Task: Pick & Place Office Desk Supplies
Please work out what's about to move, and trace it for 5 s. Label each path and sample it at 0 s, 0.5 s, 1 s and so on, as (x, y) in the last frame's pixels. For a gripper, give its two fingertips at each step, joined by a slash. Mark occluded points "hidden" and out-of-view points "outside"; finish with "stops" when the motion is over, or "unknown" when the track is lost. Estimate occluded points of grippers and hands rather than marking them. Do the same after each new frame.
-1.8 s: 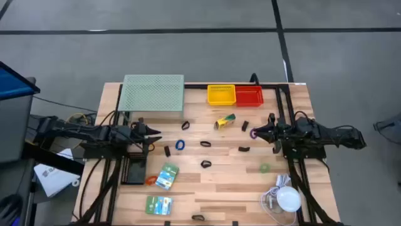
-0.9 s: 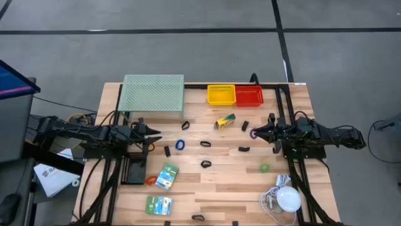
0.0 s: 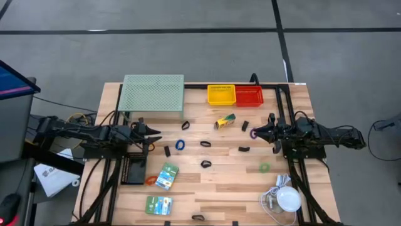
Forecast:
robot's left gripper: (161, 132)/(162, 137) (163, 130)/(163, 132) (160, 125)/(158, 125) (163, 120)/(161, 120) (184, 122)/(183, 127) (195, 113)/(199, 122) (199, 136)/(202, 146) (217, 127)/(221, 137) (217, 123)/(221, 131) (213, 123)/(218, 130) (213, 121)/(217, 126)
robot's right gripper: (254, 133)/(254, 131) (254, 133)/(254, 131) (254, 133)/(254, 130) (280, 104)/(278, 103) (302, 101)/(299, 99) (285, 99)/(283, 96) (289, 104)/(284, 94) (303, 102)/(295, 94) (310, 105)/(300, 96) (312, 106)/(301, 98) (306, 110)/(295, 102)

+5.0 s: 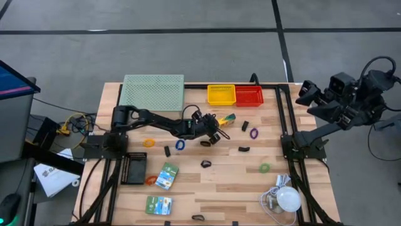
green and yellow small box: (226, 121) (227, 123) (228, 124) (217, 133) (195, 159) (160, 180) hidden (130, 175) hidden hidden hidden
robot's left gripper: (213, 121)/(217, 126) (215, 123)/(217, 125) (223, 133)/(223, 133) (218, 137)/(218, 137) (195, 163)/(195, 163) (157, 181)/(157, 181) (130, 179)/(130, 179) (120, 170)/(120, 170) (125, 171)/(125, 171) stops
robot's right gripper: (306, 110)/(295, 102) (309, 110)/(297, 102) (309, 111)/(297, 103) (309, 112)/(297, 103) (299, 114)/(287, 106) (292, 114)/(279, 105) (283, 114)/(271, 105) (284, 110)/(272, 101) stops

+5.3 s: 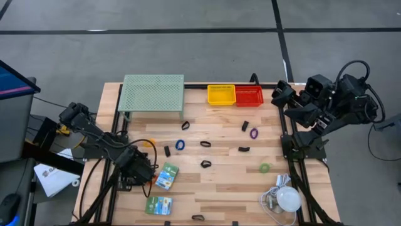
robot's left gripper: (126, 173)/(126, 173) (126, 177)/(126, 177) (127, 178)/(127, 180) (126, 176)/(126, 180) (136, 183)/(135, 187) (168, 180)/(167, 184) (196, 170)/(194, 174) (187, 186)/(185, 190) (172, 201)/(163, 207) (175, 202)/(166, 207) (177, 205)/(168, 208)
robot's right gripper: (285, 111)/(273, 101) (285, 110)/(273, 101) (285, 110)/(273, 101) (285, 110)/(273, 101) (285, 110)/(273, 101) (285, 110)/(272, 101) (289, 122)/(276, 113) (288, 138)/(275, 130) (257, 144)/(247, 136) (243, 142)/(235, 135) (243, 141)/(235, 135)

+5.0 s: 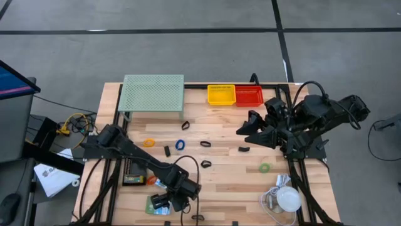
green and blue small box: (159, 205) (158, 205) (157, 206) (155, 206) (159, 205) (170, 201) (179, 186) (175, 160) (160, 152) (146, 157) (137, 161)
robot's left gripper: (177, 205)/(168, 208) (173, 203)/(165, 207) (170, 204)/(164, 206) (167, 203)/(166, 204) (167, 199)/(166, 199) (171, 196)/(171, 196) (181, 178)/(181, 178) (175, 151)/(175, 151) (155, 144)/(155, 144) (140, 151)/(141, 151) (134, 161)/(134, 161)

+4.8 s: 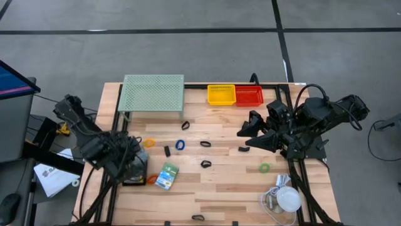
green and blue small box: (138, 160) (135, 163) (133, 166) (132, 169) stops
robot's left gripper: (135, 156)/(135, 156) (133, 163)/(133, 163) (128, 164)/(128, 164) (128, 167)/(128, 167) (129, 169)/(129, 169) (129, 172)/(130, 174) (130, 171)/(131, 174) (142, 179)/(142, 182) (168, 187)/(166, 193) (169, 185)/(166, 194) (168, 184)/(167, 189)

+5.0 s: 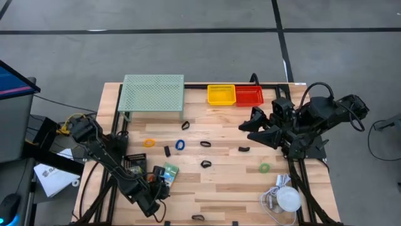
green and blue small box: (167, 176) (167, 176) (166, 175) (160, 149) (146, 143) (138, 151) (133, 158) (131, 162) (131, 168) (133, 172) (135, 172)
robot's left gripper: (168, 184)/(167, 189) (167, 186)/(167, 186) (166, 170)/(166, 170) (158, 145)/(158, 145) (147, 143)/(147, 143) (140, 148)/(140, 148) (134, 151)/(134, 151) (133, 153)/(133, 153) (134, 158)/(134, 158) (135, 161)/(135, 161) (134, 164)/(134, 165)

